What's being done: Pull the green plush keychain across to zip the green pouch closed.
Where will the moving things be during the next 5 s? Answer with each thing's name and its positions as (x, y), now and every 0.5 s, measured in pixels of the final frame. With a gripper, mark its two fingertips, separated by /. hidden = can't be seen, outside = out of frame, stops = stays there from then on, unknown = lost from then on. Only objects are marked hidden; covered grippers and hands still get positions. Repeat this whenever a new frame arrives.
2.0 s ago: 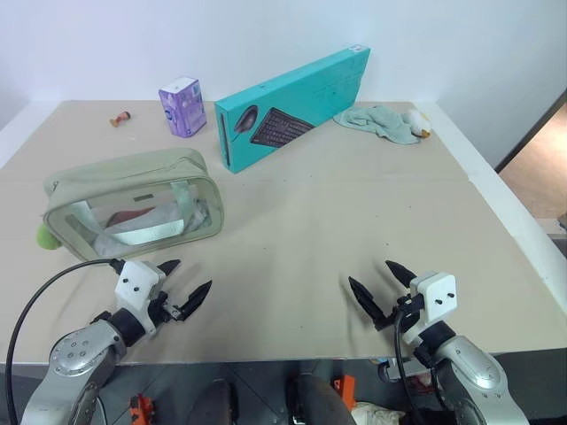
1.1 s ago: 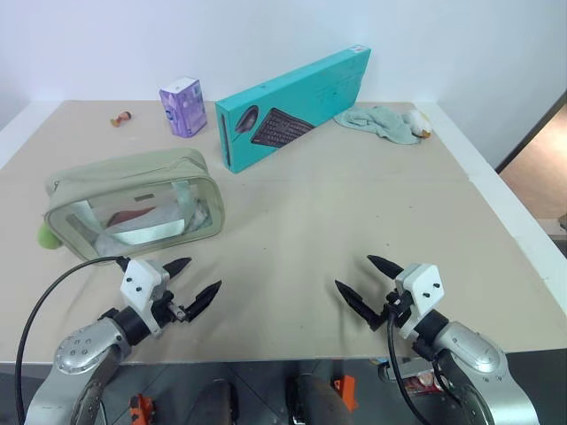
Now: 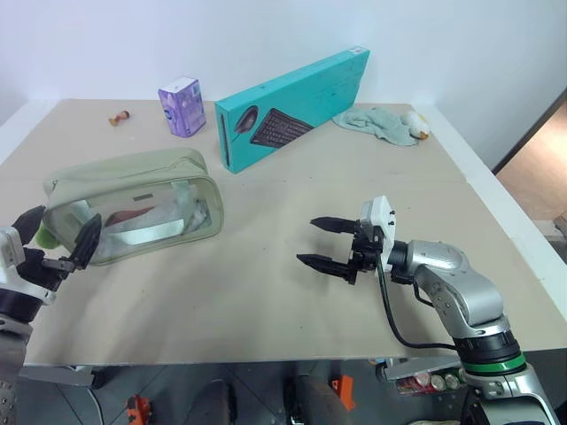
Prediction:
green pouch with clear window: (133, 206) (133, 206) (151, 203) (221, 189) (307, 218) (313, 224) (316, 225) (312, 225) stops
green plush keychain: (50, 236) (50, 236) hidden (162, 228) (229, 240) (228, 232) (231, 232) (230, 231) hidden (220, 214) (228, 227)
left gripper: (44, 206)/(99, 213) (51, 206)/(100, 211) (90, 211)/(97, 212) (182, 209)/(187, 211) (250, 227)/(256, 231) (249, 225)/(254, 229) (252, 223)/(258, 228) (249, 219)/(256, 225) (230, 207)/(245, 222) (197, 201)/(223, 218) (204, 209)/(229, 227)
right gripper: (310, 221)/(296, 256) (319, 228)/(304, 260) (325, 228)/(308, 260) (327, 228)/(310, 259) (384, 220)/(358, 247) (418, 223)/(386, 248) (396, 201)/(371, 226) (383, 208)/(376, 214) (382, 209)/(375, 214) stops

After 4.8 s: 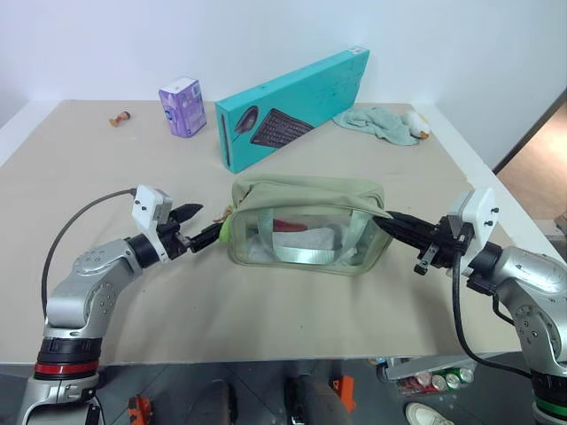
green plush keychain: (228, 228) (228, 227) (228, 225) (228, 216) (222, 197) (260, 171) (308, 173) (303, 186) (287, 187) stops
left gripper: (203, 205)/(229, 222) (206, 214)/(229, 235) (208, 217)/(230, 241) (214, 209)/(231, 229) (218, 200)/(225, 209) (253, 177)/(256, 184) (294, 177)/(296, 185) (289, 181)/(291, 204) (246, 170)/(252, 200) (235, 201)/(245, 226) (248, 216)/(253, 224)

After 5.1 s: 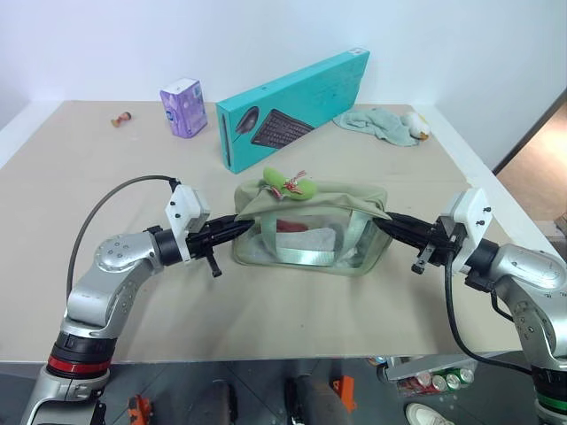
green pouch with clear window: (311, 227) (313, 227) (324, 229) (324, 229) (324, 229) (333, 228) (340, 225) (343, 222) stops
green plush keychain: (290, 184) (287, 185) (298, 185) (298, 185) (290, 172) (343, 154) (366, 153) (373, 145) (360, 132) (384, 129) (420, 138)
left gripper: (251, 217)/(255, 221) (251, 217)/(255, 221) (260, 218)/(265, 222) (260, 218)/(265, 222) (260, 216)/(265, 220) (268, 213)/(273, 218) (276, 210)/(280, 215) stops
right gripper: (379, 212)/(372, 218) (429, 199)/(401, 239) (313, 149)/(293, 198) (306, 165)/(294, 197) (298, 175)/(292, 184) (355, 157)/(351, 166) (377, 155)/(373, 164) (385, 148)/(380, 157) (372, 135)/(367, 144) (395, 133)/(391, 141) (433, 142)/(428, 151)

